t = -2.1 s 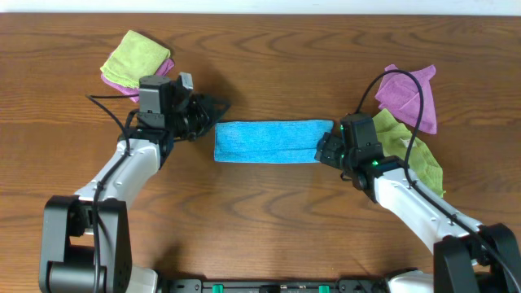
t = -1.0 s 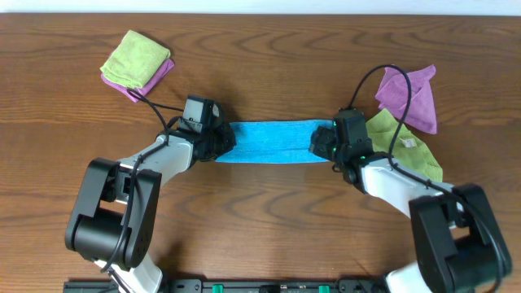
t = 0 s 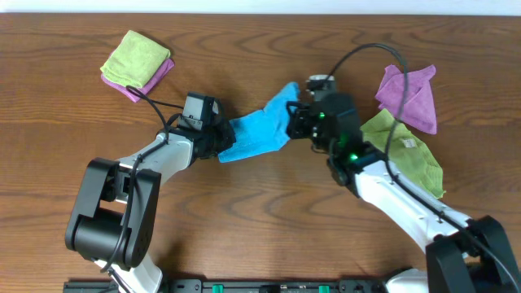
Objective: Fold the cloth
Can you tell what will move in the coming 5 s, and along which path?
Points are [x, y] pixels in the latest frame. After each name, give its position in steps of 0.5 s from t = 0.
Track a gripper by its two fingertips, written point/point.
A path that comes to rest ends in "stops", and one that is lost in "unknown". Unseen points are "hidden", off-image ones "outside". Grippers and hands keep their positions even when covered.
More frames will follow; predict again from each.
blue cloth: [260, 129] [248, 133] [239, 137] [240, 138] [243, 138] [243, 138] [243, 138] [246, 134] [254, 125] [189, 63] [147, 30]
robot's left gripper: [233, 138]/[234, 137] [233, 136]/[234, 136] [197, 112]/[197, 111] [195, 112]/[195, 111] [166, 123]/[189, 103] [179, 147]/[203, 125] [206, 160]/[229, 140] [221, 156]/[243, 137] [241, 132]/[241, 132] [178, 25]/[178, 24] [146, 20]/[147, 20]
robot's right gripper: [288, 103]/[288, 103] [244, 117]/[244, 117] [236, 127]/[236, 127] [204, 150]/[224, 138] [228, 129]/[260, 116] [298, 150]/[336, 137] [328, 201]/[366, 193] [332, 203]/[370, 198] stops

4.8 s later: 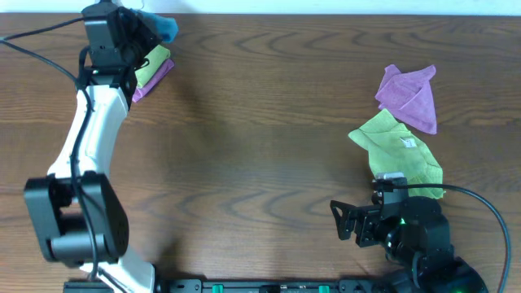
blue cloth: [151, 27] [142, 34] [138, 46] [138, 50] [137, 55] stops
robot's left gripper: [151, 21]/[151, 20] [140, 26]/[140, 26] [134, 49]/[138, 45] [108, 78]/[127, 53] [91, 78]/[118, 52] [87, 109]/[123, 83] [87, 178]/[132, 157] [94, 199]/[146, 191] [120, 193]/[167, 194] [137, 195]/[180, 204] [130, 197]/[173, 203]

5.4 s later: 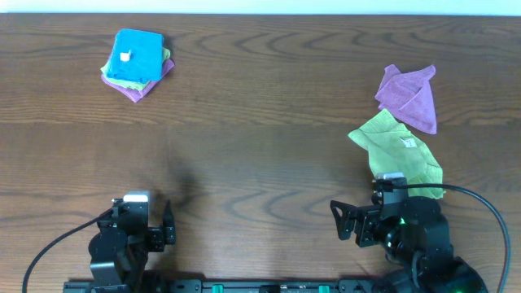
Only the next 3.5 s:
robot's left gripper: [125, 201]/[168, 203] [130, 213]/[171, 215] stops
robot's right gripper: [332, 204]/[370, 199] [332, 204]/[370, 199] [339, 199]/[378, 197] [365, 195]/[409, 198] [369, 203]/[411, 207] [364, 206]/[405, 209] stops

